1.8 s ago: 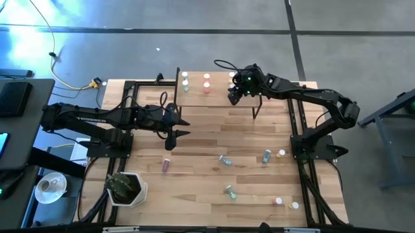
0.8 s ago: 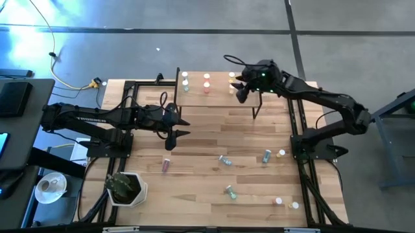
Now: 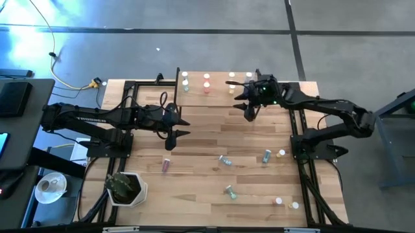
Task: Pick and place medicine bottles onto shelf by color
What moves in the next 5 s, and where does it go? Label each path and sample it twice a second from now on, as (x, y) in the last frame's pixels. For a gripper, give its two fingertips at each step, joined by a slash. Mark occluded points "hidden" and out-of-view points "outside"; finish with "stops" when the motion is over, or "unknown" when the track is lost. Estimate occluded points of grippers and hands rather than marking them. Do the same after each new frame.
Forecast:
robot's left gripper: (190, 125)/(190, 132) (190, 125)/(190, 132) (190, 125)/(190, 132) (190, 125)/(190, 132) (190, 125)/(190, 132) (187, 124)/(187, 131) (178, 129)/(180, 135) (169, 147)/(172, 152) (164, 161)/(168, 165) (162, 164)/(167, 168) (162, 167)/(167, 171)
robot's right gripper: (233, 105)/(234, 99) (229, 104)/(230, 98) (229, 99)/(231, 93) (228, 99)/(230, 93) (228, 97)/(231, 91) (227, 99)/(230, 93) (227, 101)/(230, 94) (230, 101)/(232, 94) stops

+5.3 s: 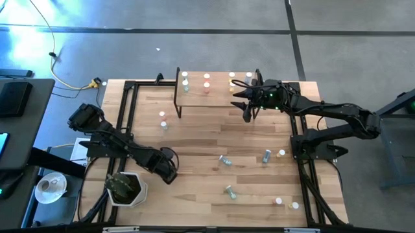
purple medicine bottle: hidden hidden (214, 143) (218, 139) (220, 137) (220, 135) (220, 133) (220, 133) (227, 125) (246, 94) (250, 86)
robot's left gripper: (162, 167)/(166, 170) (179, 159)/(181, 162) (209, 147)/(210, 150) (218, 138)/(218, 143) (220, 135)/(220, 139) (220, 133)/(221, 137) (220, 133)/(221, 137) (220, 132)/(221, 138) (220, 128)/(221, 139) (210, 123)/(212, 134) (198, 118)/(199, 129)
robot's right gripper: (231, 102)/(233, 96) (230, 112)/(231, 105) (231, 132)/(230, 124) (225, 138)/(223, 127) (221, 139)/(219, 128) (220, 136)/(219, 129) (220, 135)/(219, 130) (220, 134)/(219, 130) (225, 128)/(224, 123) (244, 96)/(246, 91) (249, 85)/(252, 82)

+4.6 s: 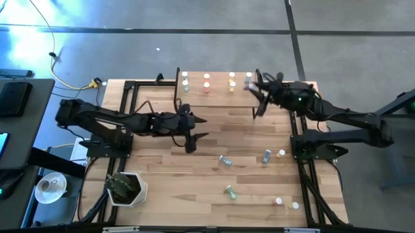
robot's left gripper: (207, 122)/(209, 133) (197, 117)/(198, 129) (196, 118)/(198, 129) (196, 117)/(198, 128) (196, 117)/(198, 128) (196, 117)/(198, 128) (196, 117)/(198, 128) (195, 117)/(197, 128) (193, 116)/(195, 128) (185, 120)/(188, 131) (167, 125)/(172, 133)
robot's right gripper: (248, 88)/(251, 84) (247, 86)/(250, 83) (246, 87)/(249, 85) (248, 87)/(250, 85) (246, 88)/(249, 86) (247, 88)/(249, 86) (246, 90)/(250, 86) (245, 88)/(249, 84) (246, 84)/(251, 80) (247, 91)/(251, 85) (245, 99)/(247, 93)

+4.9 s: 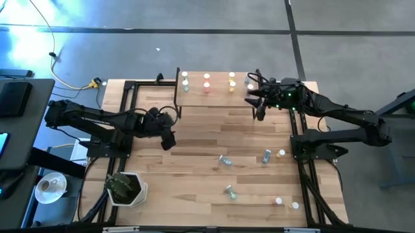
green medicine bottle: hidden hidden hidden (164, 126) (164, 126) (164, 126) (164, 125) (164, 125) (165, 126) (170, 129) (180, 133)
robot's left gripper: (170, 123)/(174, 132) (161, 134)/(167, 141) (156, 134)/(163, 141) (158, 131)/(165, 136) (158, 126)/(165, 132) (159, 124)/(166, 129) (160, 121)/(167, 126) (161, 123)/(166, 126) (163, 125)/(166, 127) (170, 131)/(172, 133) (183, 134)/(184, 138)
robot's right gripper: (245, 99)/(248, 93) (245, 99)/(248, 93) (245, 99)/(248, 93) (245, 99)/(248, 93) (245, 99)/(248, 93) (245, 99)/(248, 93) (245, 99)/(248, 93) (245, 99)/(248, 93) (245, 99)/(248, 93) (244, 102)/(246, 95) (230, 119)/(231, 112)

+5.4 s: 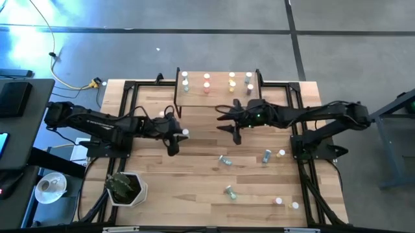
green medicine bottle: (185, 134) (185, 135) (184, 135) (184, 134) (185, 133) (185, 132) (187, 127) (189, 120) (192, 114) (189, 92) (186, 93)
robot's left gripper: (187, 134)/(188, 138) (187, 134)/(187, 138) (184, 134)/(185, 138) (186, 132)/(186, 136) (188, 130)/(189, 135) (188, 131)/(189, 135) (188, 130)/(189, 135) (188, 128)/(189, 136) (182, 121)/(185, 131) (174, 110)/(178, 120) (170, 104)/(174, 114)
robot's right gripper: (216, 127)/(217, 120) (201, 133)/(200, 123) (185, 136)/(184, 127) (183, 137)/(183, 127) (184, 137)/(183, 128) (184, 135)/(184, 129) (184, 134)/(184, 130) (184, 133)/(184, 129) (189, 118)/(189, 113) (187, 92)/(188, 87) (183, 90)/(184, 86)

